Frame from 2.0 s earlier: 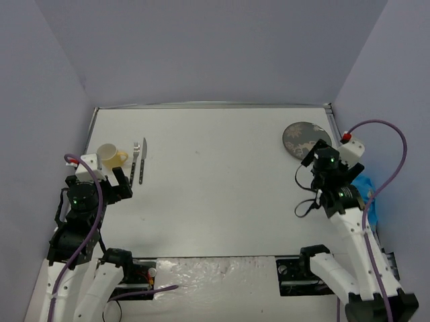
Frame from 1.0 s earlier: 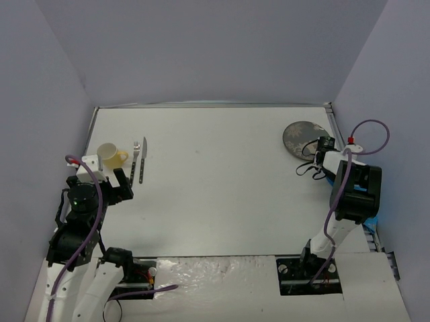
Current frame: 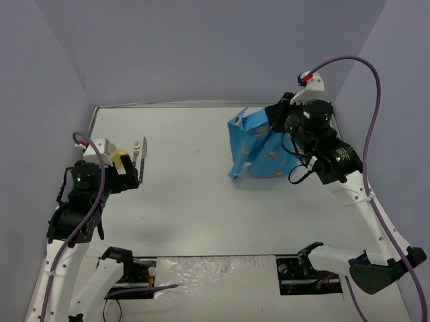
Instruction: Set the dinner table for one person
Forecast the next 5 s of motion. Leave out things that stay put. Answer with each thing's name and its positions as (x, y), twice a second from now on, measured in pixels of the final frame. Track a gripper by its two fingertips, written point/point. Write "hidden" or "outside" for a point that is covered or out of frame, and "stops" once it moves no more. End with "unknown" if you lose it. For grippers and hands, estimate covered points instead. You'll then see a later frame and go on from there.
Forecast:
blue patterned cloth placemat: (262, 144) (240, 171) (222, 193) (222, 194) (223, 195) (223, 195) (223, 195) (223, 195) (224, 195) (224, 195) (221, 190)
robot's left gripper: (108, 174)/(135, 170) (113, 184)/(139, 180) (141, 185)/(163, 179) (160, 183)/(178, 177) (158, 182)/(173, 176) (148, 188)/(163, 180) (149, 189)/(164, 181) (161, 181)/(176, 175) (173, 174)/(188, 170) (177, 173)/(187, 172) (183, 171)/(183, 171)
robot's right gripper: (267, 109)/(267, 109) (242, 187)/(242, 187) (254, 210)/(258, 210) (231, 175)/(246, 171) (200, 180)/(210, 170) (197, 173)/(204, 167) (203, 166)/(203, 166) (218, 159)/(218, 159) (235, 154)/(235, 154) (241, 157)/(241, 157) (248, 152)/(248, 152)

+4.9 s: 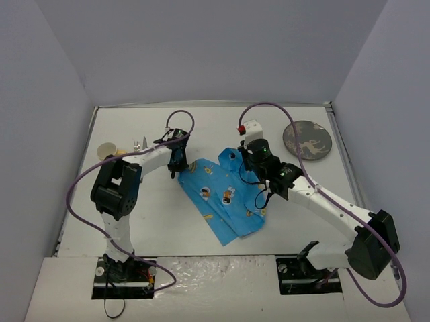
blue patterned cloth placemat: (225, 195) (207, 170) (204, 157) (203, 191) (202, 203) (202, 204) (202, 204) (203, 203) (201, 187) (202, 142) (208, 115)
robot's left gripper: (182, 172)/(182, 172) (173, 155)/(173, 155) (122, 125)/(122, 125) (136, 170)/(136, 170) (137, 180)/(137, 180) (135, 182)/(135, 182) (134, 182)/(134, 182) (133, 182)/(133, 182) (132, 178)/(132, 178) (129, 108)/(129, 108) (140, 89)/(140, 89)
robot's right gripper: (246, 153)/(246, 153) (261, 143)/(261, 143) (293, 126)/(293, 126) (276, 192)/(283, 193) (234, 166)/(253, 162) (235, 150)/(248, 142) (231, 154)/(242, 145) (233, 151)/(236, 148) (246, 159)/(246, 159) (260, 92)/(260, 92) (277, 96)/(277, 96)

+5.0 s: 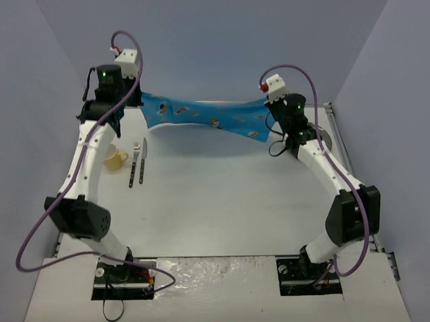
blue patterned cloth placemat: (208, 116) (210, 153) (212, 178) (212, 180) (213, 182) (215, 179) (216, 175) (218, 171) (218, 169) (222, 167) (222, 167)
robot's left gripper: (141, 93)/(141, 93) (145, 166)/(145, 166) (135, 193)/(150, 188) (138, 190)/(155, 184) (153, 187)/(170, 182) (165, 179)/(181, 174) (171, 168)/(186, 162) (168, 167)/(183, 160) (166, 165)/(180, 159) (166, 160)/(182, 155) (171, 135)/(187, 131)
robot's right gripper: (277, 99)/(277, 99) (276, 148)/(276, 148) (267, 181)/(282, 183) (265, 183)/(280, 185) (253, 180)/(269, 181) (250, 163)/(266, 164) (251, 144)/(267, 145) (254, 134)/(269, 136) (253, 132)/(268, 133) (264, 135)/(279, 137) (277, 113)/(296, 117)

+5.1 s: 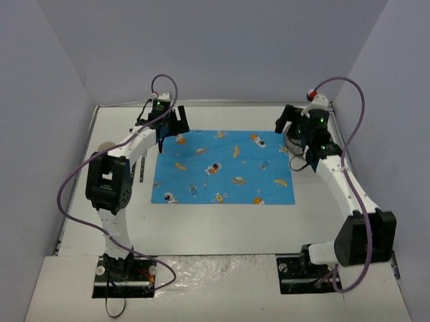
grey reindeer plate: (307, 140) (307, 140) (307, 140) (307, 140) (307, 140) (307, 140) (307, 140) (307, 140) (307, 139) (305, 140) (252, 126)
robot's left gripper: (172, 133)/(188, 129) (177, 139)/(192, 136) (168, 138)/(182, 133) (166, 140)/(181, 133) (155, 125)/(174, 118) (118, 142)/(144, 140) (110, 163)/(136, 159) (103, 163)/(129, 157) stops
robot's right gripper: (277, 121)/(297, 125) (279, 147)/(300, 153) (281, 148)/(301, 155) (284, 149)/(304, 157) (303, 150)/(317, 165) (310, 157)/(317, 174) (310, 148)/(313, 163) (313, 145)/(313, 156) (312, 152)/(312, 154) (310, 153)/(310, 153) (278, 127)/(278, 127)

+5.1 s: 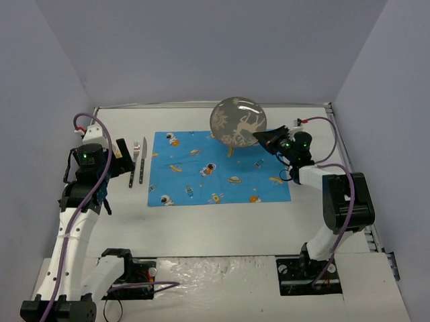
grey reindeer plate: (238, 122) (216, 145) (217, 156) (217, 162) stops
yellow mug: (111, 156) (111, 156) (111, 156) (111, 156) (111, 156) (111, 156) (111, 156) (111, 156) (111, 155) (126, 148) (158, 148)
robot's left gripper: (102, 164)/(128, 157) (101, 164)/(127, 157) (101, 164)/(127, 157) (101, 164)/(127, 157) (102, 164)/(127, 157) (98, 167)/(123, 159) (80, 145)/(102, 135) (93, 155)/(108, 148) (100, 153)/(103, 151) (101, 145)/(101, 145) (152, 152)/(152, 152)
robot's right gripper: (254, 133)/(254, 133) (232, 153)/(232, 153) (233, 164)/(233, 165) (231, 165)/(234, 170) (235, 161)/(246, 169) (249, 159)/(266, 164) (251, 164)/(269, 164) (247, 174)/(265, 172) (247, 175)/(265, 173) (238, 181)/(255, 174) (202, 190)/(214, 171)

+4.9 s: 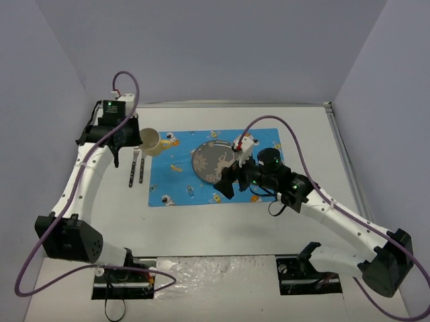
yellow mug: (152, 142) (177, 164) (176, 167) (177, 170) (184, 174) (214, 163) (262, 135) (272, 127) (269, 131) stops
robot's left gripper: (138, 140)/(138, 140) (166, 159)/(166, 159) (167, 163)/(167, 163) (168, 165)/(168, 165) (168, 165)/(168, 165) (140, 151)/(164, 154) (113, 170)/(139, 168) (110, 173)/(136, 170) stops
robot's right gripper: (215, 186)/(229, 170) (187, 192)/(197, 173) (187, 184)/(195, 169) (188, 181)/(193, 172) (189, 178)/(190, 176) (218, 177)/(219, 176) (265, 146)/(266, 145) (275, 133)/(276, 132) (272, 138)/(274, 137) (272, 136)/(273, 135) (268, 138)/(280, 131)

